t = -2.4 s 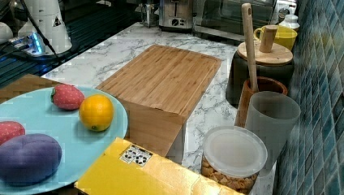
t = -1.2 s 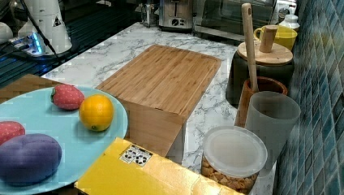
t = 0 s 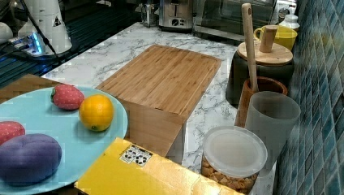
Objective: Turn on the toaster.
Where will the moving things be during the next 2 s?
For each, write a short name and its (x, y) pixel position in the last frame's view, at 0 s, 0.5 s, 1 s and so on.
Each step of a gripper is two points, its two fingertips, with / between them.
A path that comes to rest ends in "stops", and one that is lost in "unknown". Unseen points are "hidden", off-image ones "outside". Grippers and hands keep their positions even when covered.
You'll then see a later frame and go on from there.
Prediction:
black toaster lever: (175, 4) (175, 7) (175, 10) (175, 13) (175, 14)
robot gripper: (174, 2)/(177, 2) (174, 5)/(178, 5) (174, 8)/(178, 8) (175, 11)/(178, 11) (175, 11)/(178, 11)

